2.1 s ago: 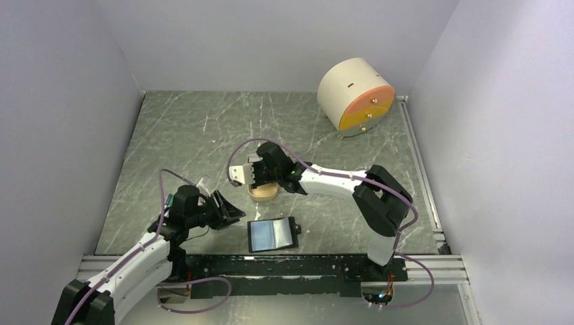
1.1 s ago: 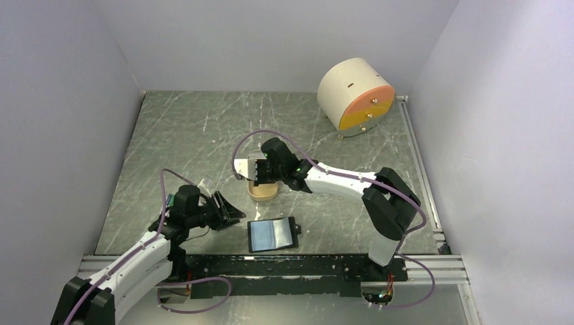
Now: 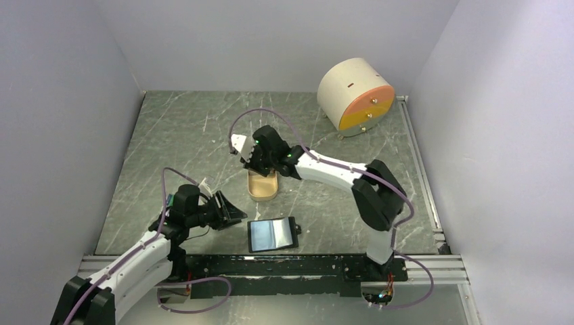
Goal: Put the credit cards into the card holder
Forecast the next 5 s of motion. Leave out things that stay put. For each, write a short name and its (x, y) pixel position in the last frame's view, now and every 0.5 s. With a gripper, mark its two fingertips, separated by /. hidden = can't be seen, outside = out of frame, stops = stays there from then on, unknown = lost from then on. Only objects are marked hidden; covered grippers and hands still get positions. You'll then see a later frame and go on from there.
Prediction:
grey card with black stripe: hidden hidden hidden hidden hidden hidden (263, 171) (263, 180) (270, 203) (276, 222) (279, 233)
robot's right gripper: (251, 168)/(251, 167) (258, 170)/(258, 170) (260, 173)/(260, 172) (261, 171)/(261, 169) (261, 169)/(261, 166) (261, 166)/(261, 165) (258, 165)/(258, 165) (257, 170)/(257, 170) (273, 203)/(273, 203) (280, 220)/(280, 220) (279, 228)/(279, 228)

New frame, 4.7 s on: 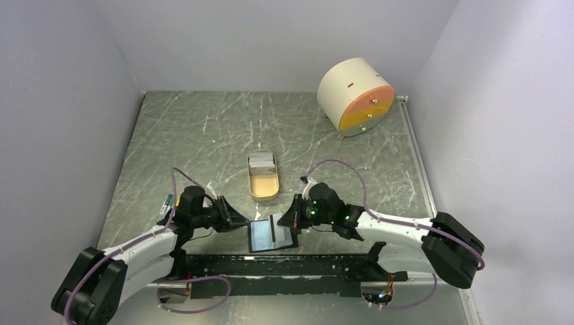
grey card with black stripe: (278, 228) (279, 233) (278, 234) (279, 234) (279, 234) (279, 234) (277, 234) (278, 234) (274, 234) (271, 235) (267, 235)
robot's right gripper: (279, 223)/(279, 223) (278, 229)/(279, 229) (280, 228)/(280, 228) (279, 229)/(279, 229) (280, 230)/(283, 231) (280, 230)/(281, 230) (278, 229)/(281, 230) (279, 229)/(284, 230) (276, 233)/(280, 233) (274, 234)/(277, 234) (267, 235)/(272, 236)

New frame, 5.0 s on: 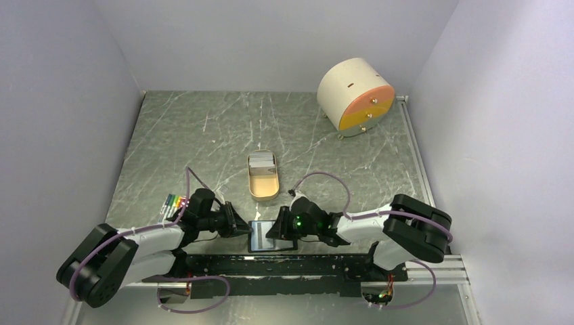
black card holder with clear sleeves: (273, 235) (271, 235) (269, 236) (266, 237) stops
robot's left gripper: (252, 230)/(253, 229) (253, 229)/(253, 228) (251, 224)/(255, 221) (251, 226)/(257, 221) (250, 222)/(256, 218) (246, 225)/(253, 221) (243, 229)/(250, 225) (247, 231)/(253, 226) stops

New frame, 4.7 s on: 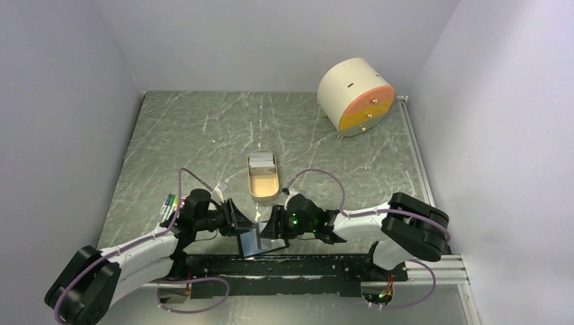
grey card with black stripe: (265, 235) (264, 237) (260, 238) (259, 238) (266, 237) (271, 236) (271, 235) (271, 235) (271, 235) (271, 235) (277, 235)
robot's left gripper: (253, 229)/(256, 226) (253, 229)/(256, 227) (254, 233)/(256, 231) (254, 234)/(257, 231) (258, 227)/(263, 223) (265, 228)/(271, 224) (257, 223)/(264, 219) (242, 234)/(252, 229) (248, 231)/(256, 226) (237, 233)/(253, 225) (241, 237)/(252, 230)
robot's right gripper: (261, 235)/(270, 235) (260, 236)/(269, 236) (254, 235)/(263, 234) (249, 235)/(258, 235) (270, 225)/(279, 224) (283, 215)/(295, 214) (281, 208)/(296, 205) (272, 200)/(288, 191) (267, 185)/(281, 174) stops

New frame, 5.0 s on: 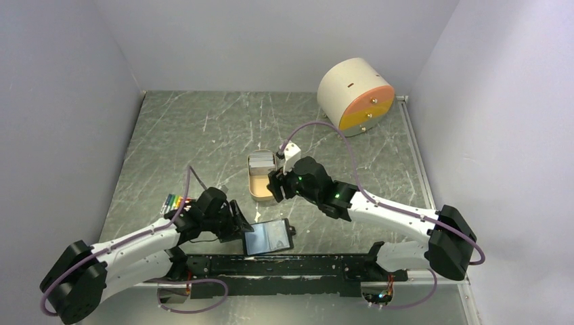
robot's left gripper: (242, 236)/(253, 229) (244, 223)/(255, 218) (227, 206)/(243, 199) (214, 203)/(230, 196) stops
robot's right gripper: (268, 186)/(282, 175) (266, 185)/(280, 172) (257, 176)/(266, 159) (261, 176)/(265, 160) (261, 168)/(263, 160) (260, 166)/(261, 160) (260, 167)/(260, 165) (261, 167)/(261, 164) (261, 164)/(261, 162) (260, 165)/(260, 165) (258, 170)/(258, 170)

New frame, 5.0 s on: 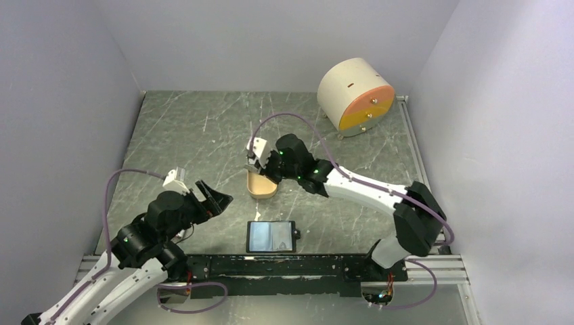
silver credit card: (256, 171) (269, 201) (272, 212) (276, 223) (279, 234) stops
robot's left gripper: (214, 205)/(231, 197) (230, 213)/(245, 207) (243, 226)/(251, 223) (248, 234)/(254, 232) (251, 238)/(255, 237) stops
robot's right gripper: (258, 170)/(259, 170) (272, 198)/(273, 198) (276, 224)/(276, 224) (282, 230)/(283, 230) (283, 233)/(283, 233) (283, 232)/(283, 233) (280, 233)/(281, 233) (280, 233)/(280, 233) (280, 232)/(280, 232) (279, 233)/(282, 234) (275, 232)/(280, 234)

